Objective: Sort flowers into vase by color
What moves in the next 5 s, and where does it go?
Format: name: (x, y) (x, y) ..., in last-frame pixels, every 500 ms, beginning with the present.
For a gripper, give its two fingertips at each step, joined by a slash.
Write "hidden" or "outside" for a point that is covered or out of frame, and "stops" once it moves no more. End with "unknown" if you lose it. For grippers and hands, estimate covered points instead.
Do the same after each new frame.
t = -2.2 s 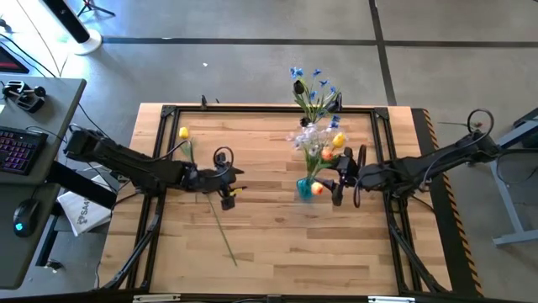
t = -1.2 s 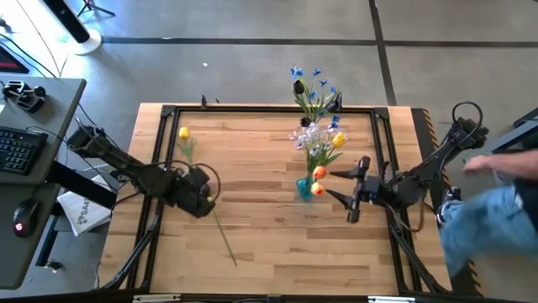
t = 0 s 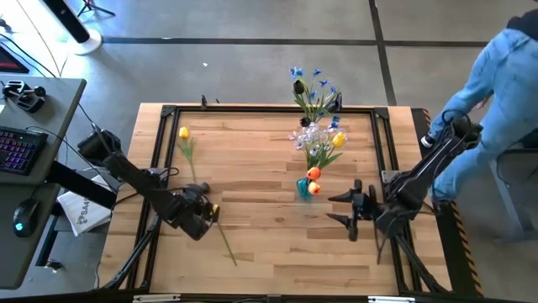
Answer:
black tulip: (216, 219) (216, 219) (220, 211) (230, 191) (241, 170) (246, 159) (247, 156) (246, 155) (255, 152) (271, 141) (293, 120)
robot's left gripper: (200, 205)/(211, 208) (206, 200)/(214, 202) (207, 202)/(211, 203) (229, 196)/(229, 196) (252, 154)/(252, 154) (263, 148)/(263, 148) (250, 146)/(253, 149) (242, 151)/(246, 155) (246, 156)/(247, 157) (277, 149)/(277, 149) (296, 122)/(296, 122)
robot's right gripper: (326, 214)/(328, 200) (318, 220)/(321, 207) (316, 220)/(319, 207) (316, 218)/(320, 205) (315, 218)/(319, 205) (309, 217)/(312, 204) (308, 218)/(311, 205) (307, 218)/(311, 205) (307, 218)/(311, 205) (317, 226)/(320, 212) (321, 226)/(324, 212)

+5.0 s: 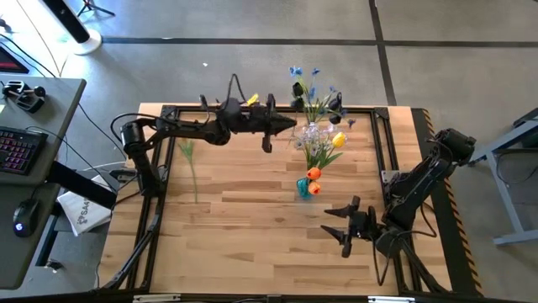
black tulip: (293, 120) (288, 106) (301, 105) (306, 106) (301, 110) (300, 113) stops
yellow tulip: (190, 158) (190, 158) (190, 158) (190, 158) (190, 158) (190, 158) (190, 158) (190, 158) (190, 158) (210, 164) (229, 170)
robot's left gripper: (296, 122)/(296, 122) (293, 102)/(293, 102) (304, 103)/(304, 103) (308, 107)/(308, 107) (305, 108)/(305, 111) (298, 118)/(299, 123) (260, 128)/(261, 133) (213, 154)/(215, 157) (198, 163)/(200, 164) (188, 166)/(193, 166) (210, 175)/(210, 175)

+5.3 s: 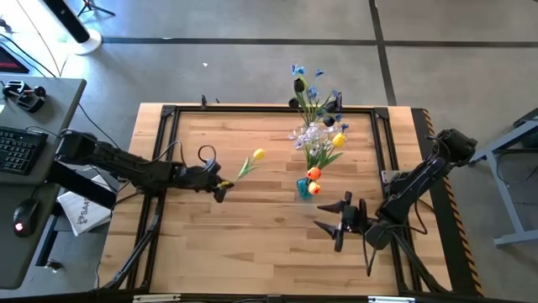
yellow tulip: (241, 173) (250, 203) (278, 226) (287, 233) (308, 207) (334, 174) (332, 159) (326, 161) (325, 162) (326, 162) (283, 190)
orange tulip: (312, 177) (312, 177) (312, 177) (312, 177) (310, 176) (307, 175) (302, 174) (257, 162) stops
peach tulip: (313, 187) (313, 187) (313, 187) (313, 187) (313, 187) (313, 187) (305, 184) (256, 165) stops
yellow-orange tulip: (328, 156) (328, 156) (328, 156) (328, 156) (328, 156) (328, 156) (322, 157) (256, 157) (245, 157) stops
pale lilac flower sprig: (311, 148) (311, 148) (311, 148) (311, 148) (311, 148) (311, 148) (309, 149) (264, 151) (265, 146) stops
robot's left gripper: (233, 185)/(233, 185) (241, 201)/(241, 201) (272, 223)/(272, 223) (276, 221)/(276, 221) (267, 207)/(267, 210) (267, 205)/(267, 208) (267, 205)/(267, 208) (267, 205)/(267, 208) (267, 205)/(267, 208) (267, 205)/(267, 208) (240, 194)/(241, 196)
robot's right gripper: (314, 221)/(317, 207) (298, 235)/(297, 220) (273, 240)/(273, 223) (270, 230)/(271, 224) (303, 208)/(303, 208) (333, 172)/(333, 172) (322, 161)/(322, 161) (316, 162)/(316, 162) (316, 163)/(316, 163) (315, 165)/(315, 165) (270, 215)/(270, 214)

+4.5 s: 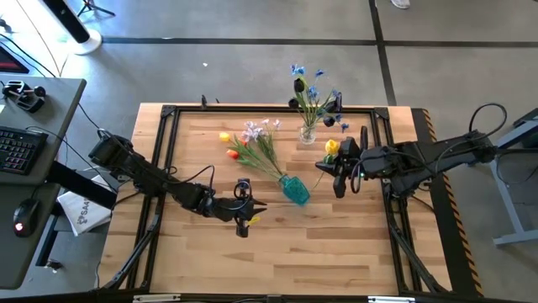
yellow tulip: (326, 162) (283, 190) (240, 219) (233, 205) stops
robot's left gripper: (267, 205)/(267, 208) (240, 194)/(241, 196) (221, 192)/(222, 194) (222, 195)/(222, 198) (223, 194)/(224, 197) (224, 188)/(225, 191) (226, 190)/(227, 193) (234, 195)/(235, 198) stops
robot's right gripper: (315, 165)/(315, 165) (270, 215)/(270, 214) (233, 217)/(233, 217) (239, 203)/(241, 193) (262, 185)/(268, 173) (266, 174)/(270, 167) (273, 175)/(279, 164) (269, 176)/(278, 164) (269, 177)/(277, 164) (261, 178)/(270, 167) (261, 180)/(268, 168)

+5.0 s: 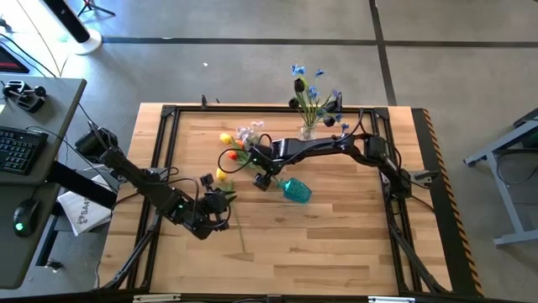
teal glass vase: (295, 190) (295, 190) (297, 191) (298, 191) (302, 193) (304, 195) stops
yellow-orange tulip: (247, 157) (245, 159) (242, 161) (240, 162) (244, 164) (247, 167) (249, 170) stops
pale lilac flower sprig: (258, 149) (256, 150) (252, 151) (248, 151) (252, 154) (256, 157) (259, 160) stops
robot's left gripper: (236, 192)/(237, 195) (236, 192)/(237, 195) (236, 192)/(237, 195) (236, 192)/(237, 195) (236, 192)/(237, 195) (236, 192)/(237, 194) (237, 192)/(238, 194) (240, 197)/(240, 200) (253, 191)/(252, 197) (259, 175)/(257, 180) (256, 173)/(256, 174)
robot's right gripper: (261, 180)/(268, 168) (264, 179)/(268, 172) (258, 174)/(258, 173) (264, 173)/(264, 173) (269, 176)/(269, 176) (275, 181)/(275, 181) (276, 185)/(278, 180) (271, 185)/(275, 176) (280, 185)/(283, 174) (298, 219)/(302, 207) (300, 225)/(304, 213)

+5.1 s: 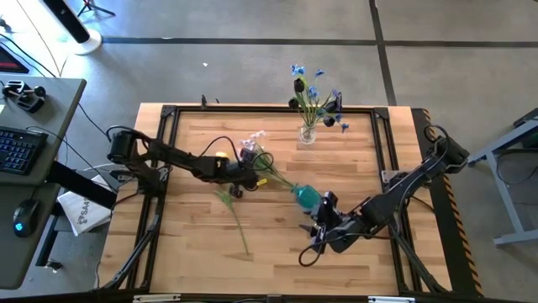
teal glass vase: (307, 198) (308, 197) (308, 197) (307, 198) (307, 198) (308, 198) (308, 198) (308, 198) (309, 198) (315, 202) (316, 207)
orange tulip: (263, 168) (263, 168) (263, 168) (265, 168) (266, 167) (266, 167) (266, 168) (266, 168) (265, 171) (271, 172) (282, 175)
peach tulip: (259, 173) (259, 173) (259, 173) (259, 174) (258, 176) (258, 176) (258, 176) (258, 176) (258, 177) (266, 175) (278, 177)
yellow-orange tulip: (250, 170) (251, 171) (252, 171) (256, 171) (259, 172) (260, 172) (260, 172) (260, 172) (258, 174) (264, 174) (274, 177)
pale lilac flower sprig: (263, 157) (263, 157) (263, 157) (265, 157) (265, 157) (265, 157) (265, 157) (265, 157) (261, 163) (268, 163) (280, 164)
robot's left gripper: (255, 172)/(255, 173) (255, 173)/(255, 173) (254, 168)/(254, 168) (265, 173)/(265, 173) (275, 176)/(273, 180) (251, 172)/(250, 179) (234, 182)/(234, 187) (237, 183)/(237, 189) stops
robot's right gripper: (300, 225)/(304, 213) (300, 226)/(304, 214) (300, 227)/(304, 215) (299, 227)/(303, 215) (298, 223)/(302, 211) (286, 201)/(291, 190) (277, 190)/(285, 176) (280, 188)/(285, 178) (283, 183)/(283, 183) (289, 184)/(289, 184) (304, 192)/(304, 192)

